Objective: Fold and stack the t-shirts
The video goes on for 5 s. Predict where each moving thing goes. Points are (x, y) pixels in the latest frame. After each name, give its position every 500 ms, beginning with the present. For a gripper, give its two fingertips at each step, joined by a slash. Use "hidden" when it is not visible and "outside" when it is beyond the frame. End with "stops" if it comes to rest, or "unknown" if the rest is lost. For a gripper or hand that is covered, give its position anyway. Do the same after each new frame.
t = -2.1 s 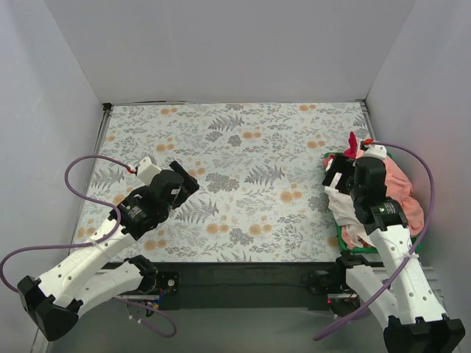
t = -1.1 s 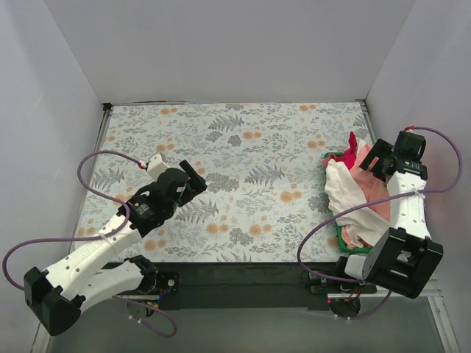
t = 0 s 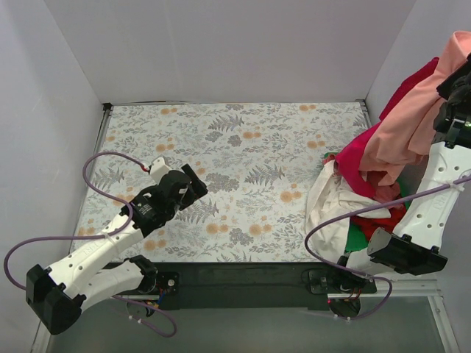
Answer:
salmon pink t-shirt: (416, 116) (388, 141) (369, 162) (356, 181) (363, 179) (388, 151) (381, 128) (292, 147) (228, 164) (228, 174) (227, 179)
magenta t-shirt: (377, 136) (355, 152) (346, 162) (346, 169) (346, 171) (352, 173) (359, 173) stops
white t-shirt: (335, 209) (330, 217) (328, 220) stops
robot's left gripper: (182, 199)/(205, 184) (188, 200)/(210, 187) (191, 200)/(214, 188) (191, 205)/(214, 193) (194, 204)/(216, 193) (193, 203)/(216, 192) (194, 201)/(216, 189) (190, 202)/(212, 188) (176, 210)/(196, 192) (181, 206)/(200, 188) (196, 193)/(200, 189)
robot's right gripper: (456, 76)/(460, 78) (436, 78)/(439, 79) (345, 161)/(359, 167) (359, 164)/(387, 175) (368, 193)/(370, 194) (423, 133)/(426, 134) (445, 75)/(450, 76) (296, 94)/(298, 93) (266, 165)/(286, 155) (272, 176)/(294, 171) (268, 180)/(288, 176)

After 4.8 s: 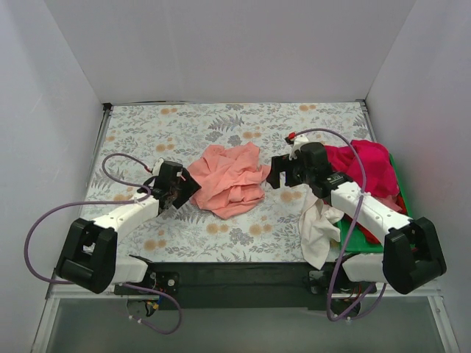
salmon pink t-shirt: (227, 179) (227, 179) (225, 180) (220, 172) (225, 157) (235, 149) (234, 140) (231, 142) (235, 155) stops
robot's left gripper: (188, 198)/(199, 187) (197, 190)/(198, 189) (193, 186)/(194, 185) (188, 174)/(189, 173) (137, 106)/(138, 106) (137, 58)/(138, 57) (154, 39)/(155, 39) (158, 130)/(162, 128) (154, 190)/(166, 170) (159, 210)/(170, 189) (158, 203)/(160, 197)
robot's right gripper: (267, 178)/(288, 173) (267, 178)/(284, 174) (256, 174)/(270, 170) (275, 169)/(275, 169) (321, 97)/(321, 97) (322, 60)/(322, 60) (306, 33)/(306, 33) (303, 134)/(303, 134) (284, 190)/(304, 185) (285, 185)/(305, 182) (287, 184)/(308, 181)

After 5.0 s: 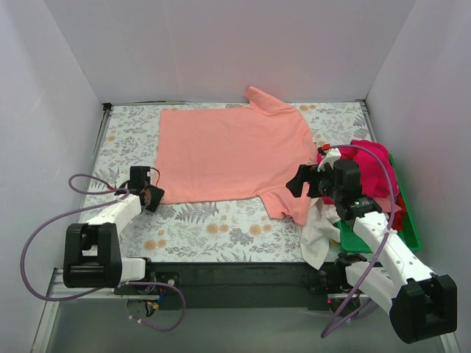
salmon pink t-shirt: (235, 155) (227, 159) (219, 162) (218, 165) (217, 172) (217, 170) (218, 162) (218, 158) stops
robot's left gripper: (158, 203)/(160, 197) (142, 199)/(142, 198) (129, 203)/(129, 202) (129, 202)/(130, 201) (127, 208)/(127, 207) (130, 203)/(130, 202) (130, 182)/(131, 181) (133, 173)/(133, 172) (132, 175)/(137, 153) (144, 179)/(152, 157) (147, 186)/(156, 165)
robot's right gripper: (287, 184)/(308, 181) (281, 192)/(300, 188) (257, 233)/(272, 221) (269, 235)/(272, 232) (271, 249)/(271, 249) (275, 219)/(275, 219) (277, 184)/(277, 184) (277, 160)/(277, 160) (268, 151)/(287, 141) (251, 177)/(268, 171) (236, 166)/(251, 162)

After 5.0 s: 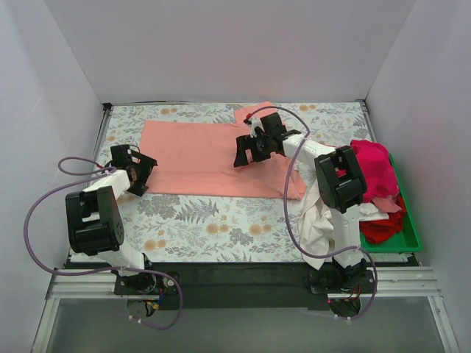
salmon pink t-shirt: (218, 157) (218, 157) (218, 157) (217, 175) (216, 188) stops
robot's left gripper: (147, 187)/(156, 165) (145, 185)/(154, 163) (153, 176)/(163, 156) (151, 202)/(161, 180) (141, 220)/(148, 195) (132, 167)/(143, 144) (139, 152)/(152, 139) (141, 151)/(148, 144) (142, 153)/(144, 152) stops
robot's right gripper: (234, 165)/(250, 161) (223, 147)/(238, 143) (252, 178)/(271, 174) (258, 203)/(278, 197) (256, 224)/(276, 216) (261, 172)/(284, 168) (270, 146)/(291, 146) (268, 142)/(289, 142) (266, 130)/(286, 129) (260, 124)/(279, 119) (263, 129)/(268, 128)

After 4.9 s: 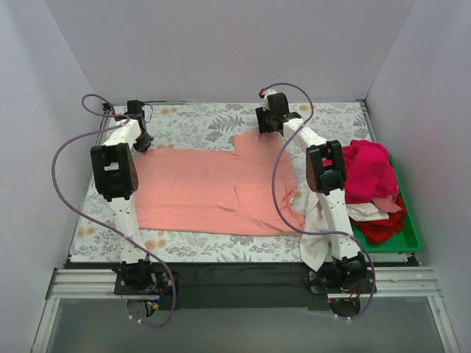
salmon pink t-shirt: (216, 188) (216, 189) (216, 190) (213, 196) (211, 201) (210, 204) (210, 204) (210, 204) (209, 196) (218, 188) (231, 191)
robot's left gripper: (145, 152)/(146, 151) (146, 154)/(147, 154) (143, 155)/(144, 155) (137, 165)/(138, 164) (134, 174)/(134, 173) (131, 175)/(132, 174) (121, 192)/(132, 171) (152, 184)/(166, 164) (156, 195)/(171, 177) (181, 208)/(197, 189) (220, 233)/(240, 219)
robot's right gripper: (261, 129)/(270, 127) (264, 133)/(264, 133) (258, 142)/(258, 142) (267, 160)/(267, 160) (272, 173)/(272, 173) (273, 185)/(273, 185) (270, 231)/(282, 224) (258, 211)/(278, 205) (254, 186)/(275, 185) (242, 144)/(259, 141) (232, 132)/(248, 131)

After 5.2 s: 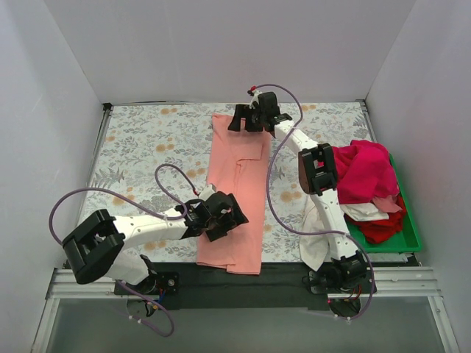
salmon pink t-shirt: (236, 193) (239, 189) (239, 187) (239, 187) (239, 187) (239, 187) (239, 185) (239, 182) (240, 165) (240, 159) (240, 157)
robot's left gripper: (226, 234)/(247, 221) (233, 228)/(255, 215) (230, 219)/(255, 212) (196, 247)/(217, 240) (206, 253)/(208, 253) (207, 254)/(208, 254) (207, 255)/(209, 255) (214, 241)/(215, 240) (222, 186)/(223, 186) (222, 165)/(223, 164) (219, 163)/(220, 162)
robot's right gripper: (229, 129)/(245, 129) (228, 120)/(244, 122) (234, 116)/(250, 116) (246, 158)/(268, 153) (258, 204)/(280, 199) (253, 261)/(268, 248) (263, 264)/(265, 262) (259, 240)/(259, 240) (257, 185)/(257, 185) (262, 170)/(262, 170) (261, 165)/(261, 165)

